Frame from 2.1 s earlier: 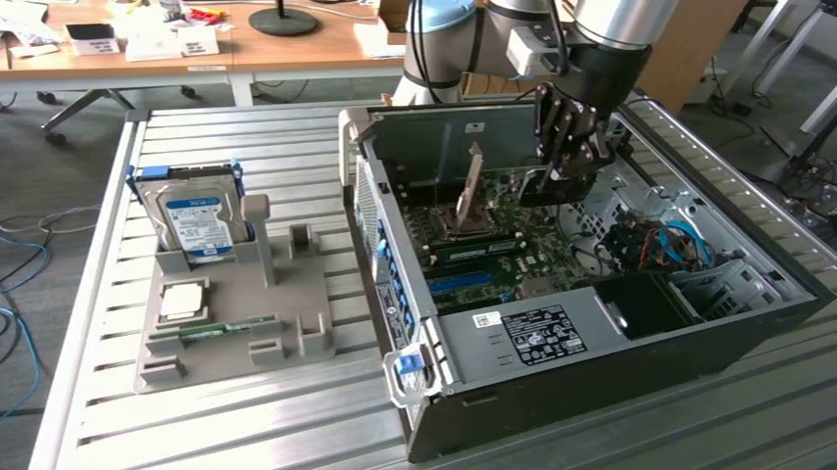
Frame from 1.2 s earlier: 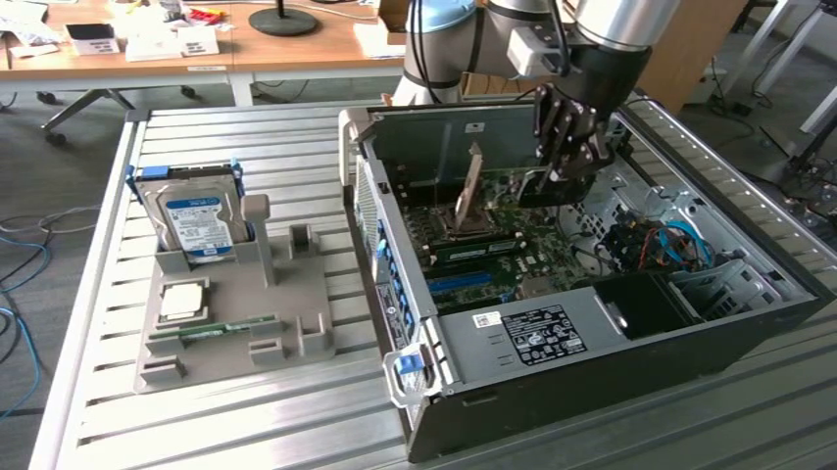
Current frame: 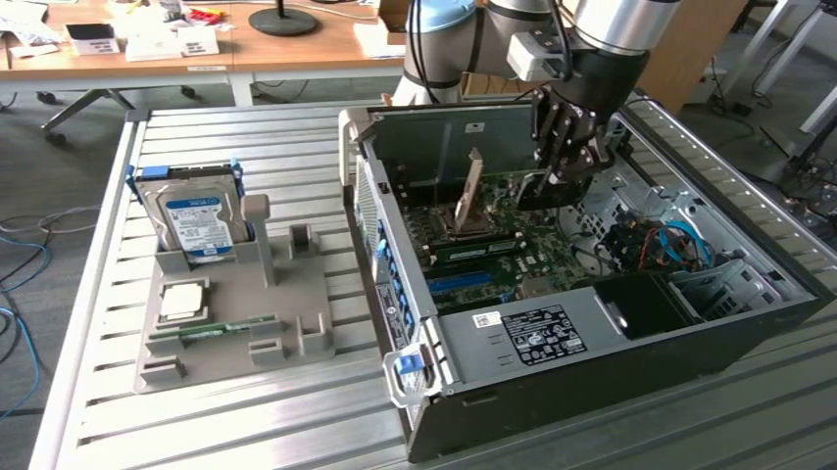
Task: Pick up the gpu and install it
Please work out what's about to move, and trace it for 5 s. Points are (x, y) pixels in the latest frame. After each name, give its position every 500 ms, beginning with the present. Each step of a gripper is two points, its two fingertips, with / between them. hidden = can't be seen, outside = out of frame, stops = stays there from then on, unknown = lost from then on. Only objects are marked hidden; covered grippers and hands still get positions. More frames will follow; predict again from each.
graphics card with metal bracket: (522, 192) (522, 192) (521, 194) (519, 197) (517, 199) (516, 201) (512, 205) (510, 208) stops
gripper: (538, 182)/(545, 192) (538, 182)/(545, 192) (537, 183)/(543, 193) (535, 186)/(541, 196) (534, 187)/(540, 197) (531, 189)/(538, 199) (528, 194)/(534, 204) (525, 198)/(531, 208) stops

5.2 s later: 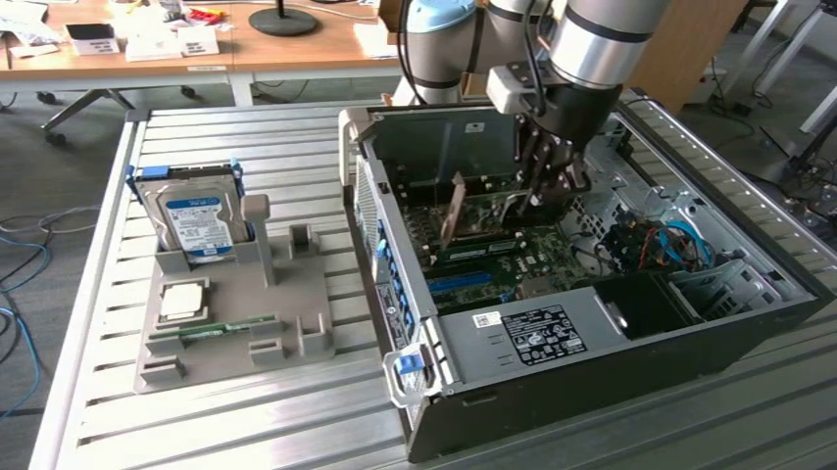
graphics card with metal bracket: (505, 214) (503, 216) (500, 219) (500, 221) (500, 222) (498, 223) (497, 225) (495, 226) stops
gripper: (522, 202)/(528, 212) (520, 204)/(526, 214) (518, 207)/(524, 217) (517, 208)/(523, 218) (517, 209)/(522, 219) (516, 211)/(521, 221) (515, 214)/(521, 224) (515, 214)/(520, 224) (512, 216)/(518, 226) stops

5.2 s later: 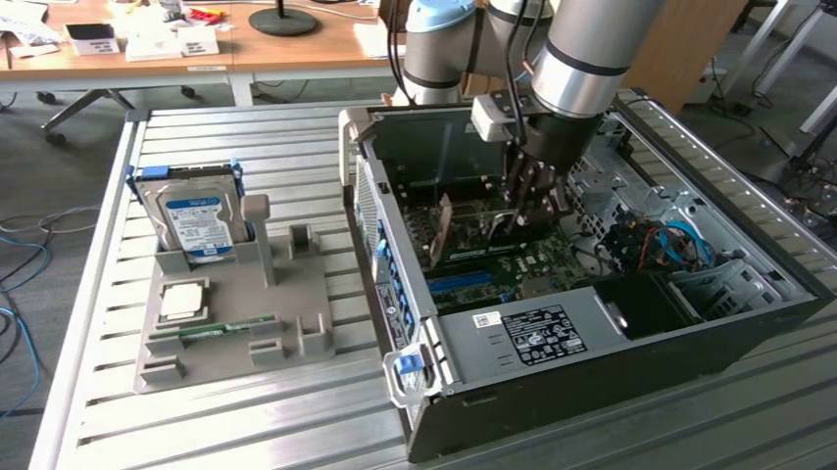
graphics card with metal bracket: (490, 231) (490, 233) (490, 234) (487, 236) (484, 236) (481, 236) (479, 236) (475, 240) stops
gripper: (510, 221)/(515, 231) (509, 222)/(514, 232) (509, 223)/(515, 234) (507, 225)/(512, 235) (503, 227)/(508, 237) (502, 227)/(507, 237) (498, 228)/(503, 238) (494, 231)/(499, 241) (492, 235)/(497, 245) stops

